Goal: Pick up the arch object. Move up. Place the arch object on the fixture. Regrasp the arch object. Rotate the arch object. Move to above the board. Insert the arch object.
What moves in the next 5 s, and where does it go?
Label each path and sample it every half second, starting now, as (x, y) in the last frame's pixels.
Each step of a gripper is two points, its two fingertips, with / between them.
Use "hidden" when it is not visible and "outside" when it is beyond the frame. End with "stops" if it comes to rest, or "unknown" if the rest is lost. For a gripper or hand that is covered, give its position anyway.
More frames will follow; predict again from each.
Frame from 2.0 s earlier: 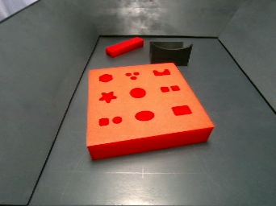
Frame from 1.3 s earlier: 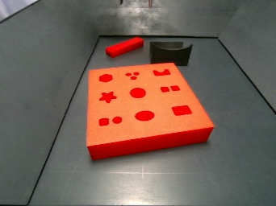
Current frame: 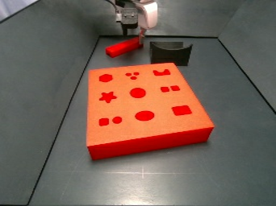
red arch-shaped bar: (125, 47) (125, 47) (123, 47) (123, 47) (122, 47) (122, 39) (122, 28) (119, 15) (115, 3) (132, 1) (156, 5)
gripper: (141, 43)/(127, 36) (141, 48)/(128, 41) (138, 48)/(130, 44) (136, 48)/(131, 44) (136, 49)/(130, 45) (136, 40)/(130, 37) (137, 29)/(131, 26) (137, 12)/(130, 10) outside outside (168, 3)/(153, 5)

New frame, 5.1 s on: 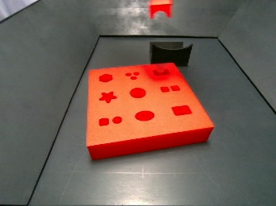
red arch-shaped bar: (161, 6) (165, 4) (169, 2) (173, 0) (174, 10) (173, 30) (173, 37) (173, 41) (173, 43) stops
gripper: (172, 5)/(156, 6) (179, 8)/(163, 10) (180, 7)/(166, 7) (179, 3)/(166, 3) (176, 22)/(164, 22) (175, 43)/(164, 43) (175, 50)/(165, 50) (184, 46)/(160, 46) (187, 29)/(161, 29) (196, 10)/(166, 9) outside

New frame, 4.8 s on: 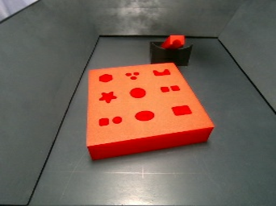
red arch-shaped bar: (173, 43) (173, 43) (173, 43) (173, 43) (173, 43) (173, 43) (173, 43) (173, 43) (173, 43) (171, 40) (162, 23)
gripper: outside outside outside outside outside outside outside (193, 14)/(163, 13) (189, 36)/(161, 36) (179, 45)/(167, 45) (170, 24)/(157, 24)

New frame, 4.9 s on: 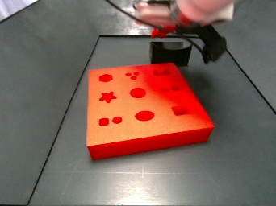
red arch-shaped bar: (164, 28) (153, 3) hidden hidden hidden (128, 5) (125, 7) (122, 9) stops
gripper: (172, 30)/(160, 30) (160, 4)/(147, 3) outside outside outside outside outside outside outside outside outside

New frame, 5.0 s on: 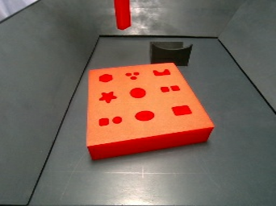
red arch-shaped bar: (122, 9) (122, 9) (122, 9) (121, 9) (121, 24) (121, 35) (121, 39) stops
gripper: outside outside outside outside (115, 10)/(128, 11) (111, 30)/(134, 30) (108, 15)/(137, 15) (106, 4)/(136, 2) (107, 5)/(134, 2) (110, 7)/(131, 1) (114, 7)/(127, 0)

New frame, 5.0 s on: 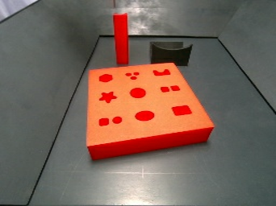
red arch-shaped bar: (121, 39) (121, 39) (121, 39) (121, 39) (121, 39) (121, 39) (121, 39) (121, 39) (115, 34) (106, 23) (97, 12)
gripper: (114, 7)/(127, 0) (119, 8)/(122, 0) (125, 8)/(117, 0) (130, 7)/(112, 1) (134, 6)/(109, 2) (135, 5)/(106, 3) (135, 7)/(106, 7) (135, 27)/(107, 26) (123, 27)/(110, 27) (112, 6)/(99, 5) outside

